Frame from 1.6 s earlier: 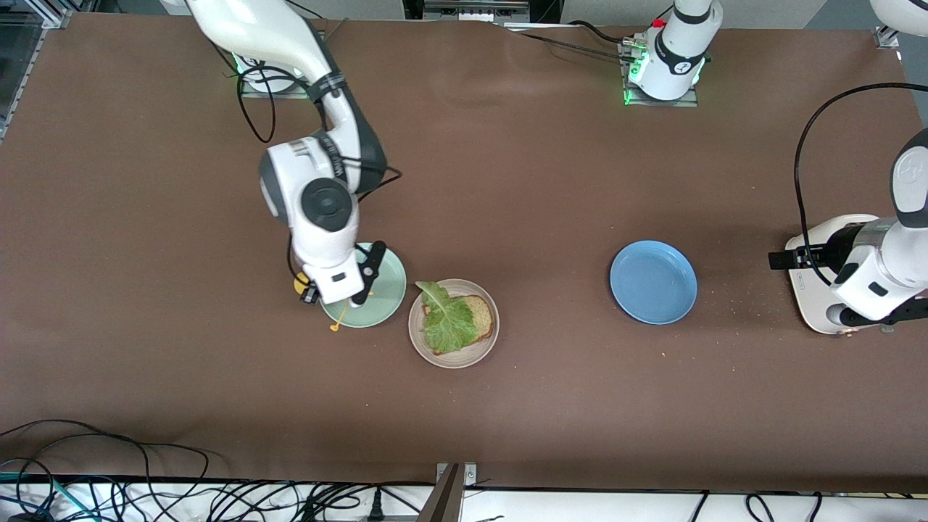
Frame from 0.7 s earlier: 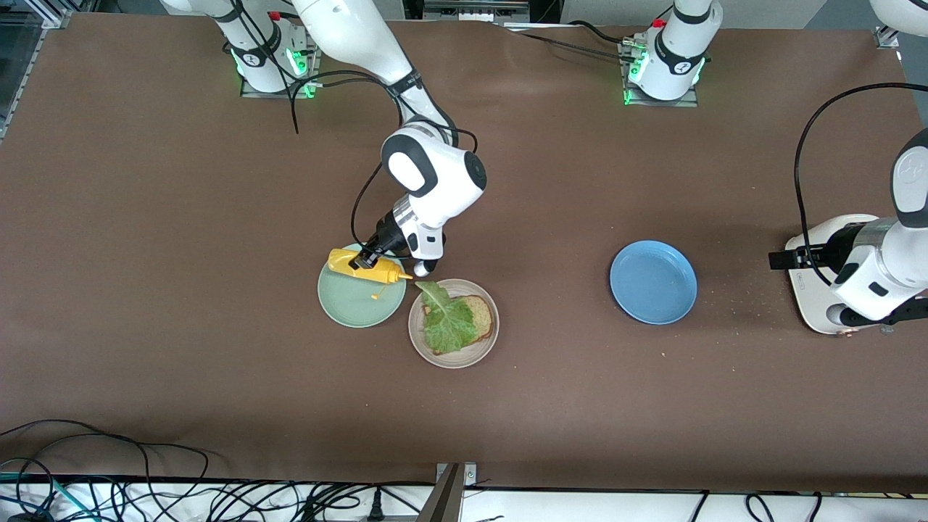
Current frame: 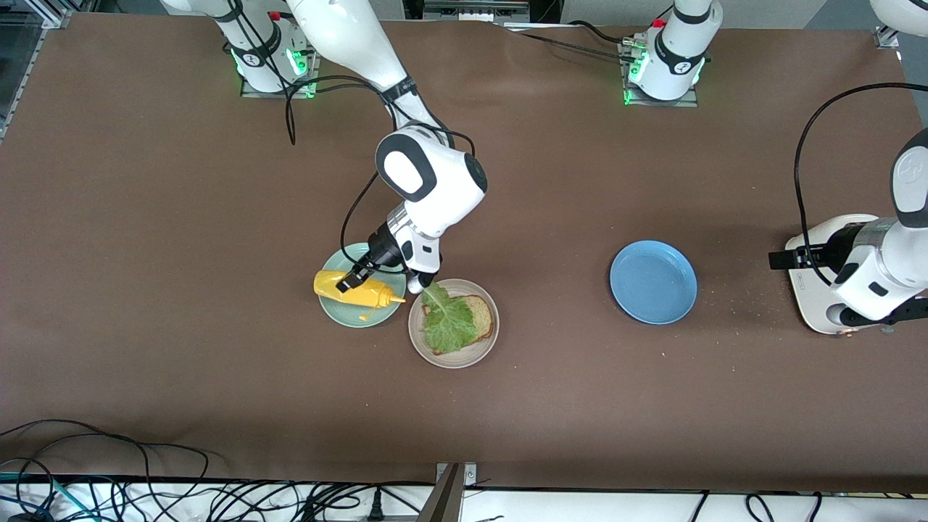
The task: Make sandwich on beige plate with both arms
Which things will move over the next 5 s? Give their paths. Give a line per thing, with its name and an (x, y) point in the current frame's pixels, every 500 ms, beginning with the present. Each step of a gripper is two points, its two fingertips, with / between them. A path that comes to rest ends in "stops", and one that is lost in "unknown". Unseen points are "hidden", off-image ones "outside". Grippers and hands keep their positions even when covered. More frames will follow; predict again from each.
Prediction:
yellow mustard bottle: (357, 290) (358, 301) (354, 312) (266, 320) (189, 295) (204, 268) (219, 261) (225, 262) stops
robot's left gripper: (772, 258)/(825, 251) (772, 258)/(825, 251) (772, 258)/(825, 251) (772, 258)/(824, 251) (772, 258)/(825, 251) (773, 258)/(825, 251) (789, 257)/(843, 249) (867, 246)/(924, 242) (890, 246)/outside (889, 248)/outside (894, 243)/(924, 240)
robot's right gripper: (340, 290)/(343, 286) (360, 304)/(363, 301) (339, 313)/(343, 309) (239, 311)/(246, 305) (192, 289)/(196, 283) (205, 266)/(207, 260) (226, 263)/(227, 257) (233, 265)/(233, 260) (234, 273)/(235, 252) (214, 273)/(217, 251) (173, 278)/(177, 250)

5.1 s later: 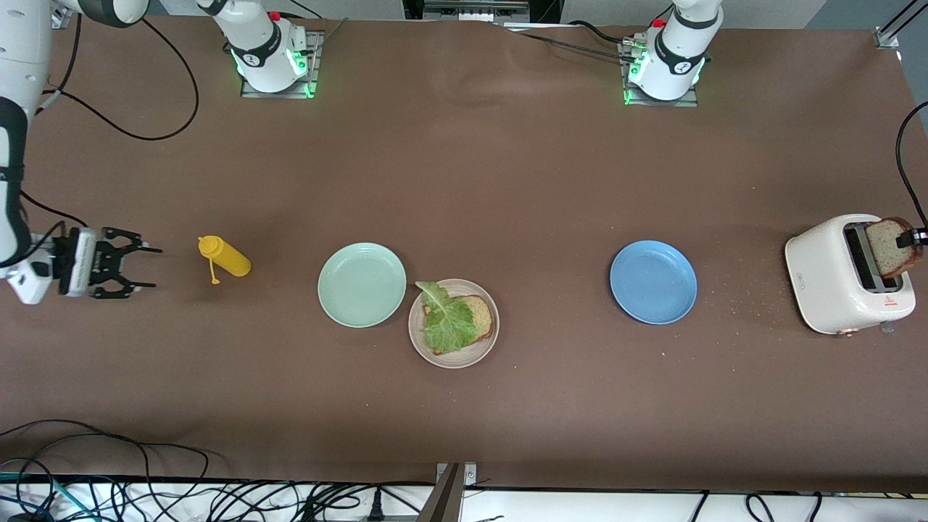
toasted bread slice: (893, 248) (896, 249) (882, 248) (840, 246) (720, 259) (613, 276) (542, 293) (494, 309) (464, 316) (449, 316) (442, 317)
robot's left gripper: (899, 243)/(918, 241) (904, 244)/(910, 243) (924, 229)/outside (875, 236)/(878, 235) (746, 253)/(748, 253) (631, 271)/(632, 271) (569, 287)/(570, 287) (517, 301)/(518, 300) (490, 310)/(490, 309) (471, 308)/(472, 307) (464, 306)/(465, 305)
robot's right gripper: (154, 283)/(159, 252) (74, 284)/(94, 249) (51, 250)/(82, 235) (22, 225)/(71, 217) (25, 207)/(83, 206) (58, 205)/(111, 203) (74, 206)/(126, 204) stops

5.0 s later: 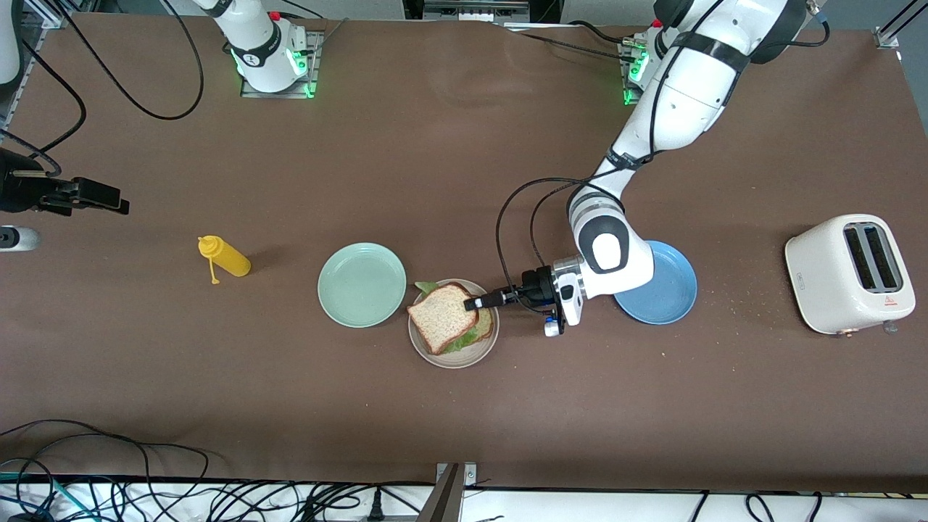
robot's left gripper: (464, 306)/(465, 306) (470, 307)/(474, 307) (478, 310)/(488, 309) (494, 321)/(507, 315) (553, 326)/(575, 319) (639, 307)/(669, 304) (690, 284)/(732, 279) (736, 231)/(788, 225) (771, 196)/(828, 187) (779, 166)/(838, 158) (785, 153)/(844, 153)

